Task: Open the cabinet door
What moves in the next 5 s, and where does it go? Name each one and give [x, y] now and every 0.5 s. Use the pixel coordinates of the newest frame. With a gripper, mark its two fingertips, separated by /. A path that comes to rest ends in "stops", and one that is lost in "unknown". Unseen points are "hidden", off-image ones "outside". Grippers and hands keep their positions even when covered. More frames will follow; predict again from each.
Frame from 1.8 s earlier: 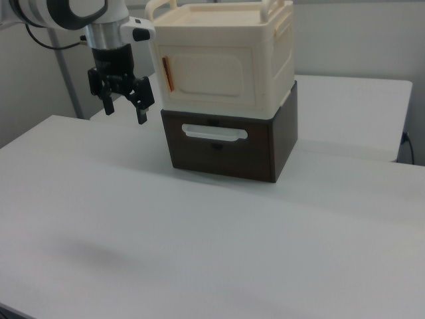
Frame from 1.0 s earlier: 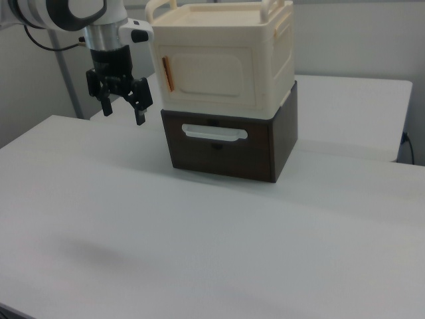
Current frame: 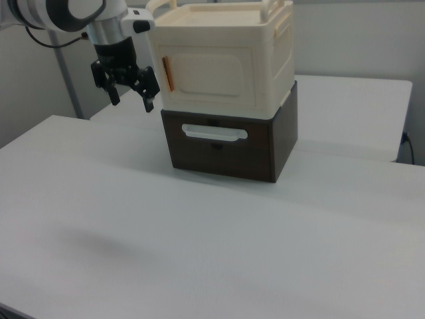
gripper: [150, 111]/[119, 105] [152, 81]/[124, 78] [163, 68]/[146, 67] [164, 67]/[152, 65] [168, 63]/[157, 61] [172, 66]/[161, 65] [169, 67]/[164, 66] [169, 66]/[165, 66] [169, 66]/[165, 66] [168, 68]/[163, 68] [167, 70]/[162, 70]

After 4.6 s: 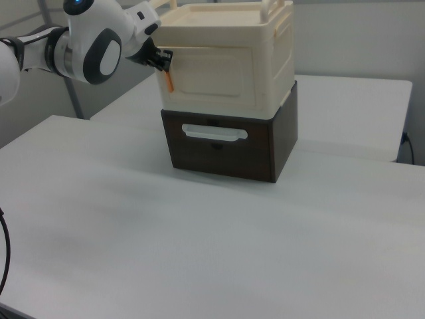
cream cabinet door with orange handle: [209, 76] [209, 77] [209, 78] [210, 80] [219, 87] [229, 94] [237, 99] [245, 100] [251, 100] stops
gripper: [167, 69]/[163, 68] [167, 70]/[162, 70] [165, 72]/[161, 71] [167, 76]/[161, 75] [185, 91]/[165, 91] [215, 111]/[187, 110] [252, 124]/[212, 120] [234, 131]/[193, 123] [176, 116]/[142, 104] [146, 115]/[116, 102] [149, 130]/[120, 120]

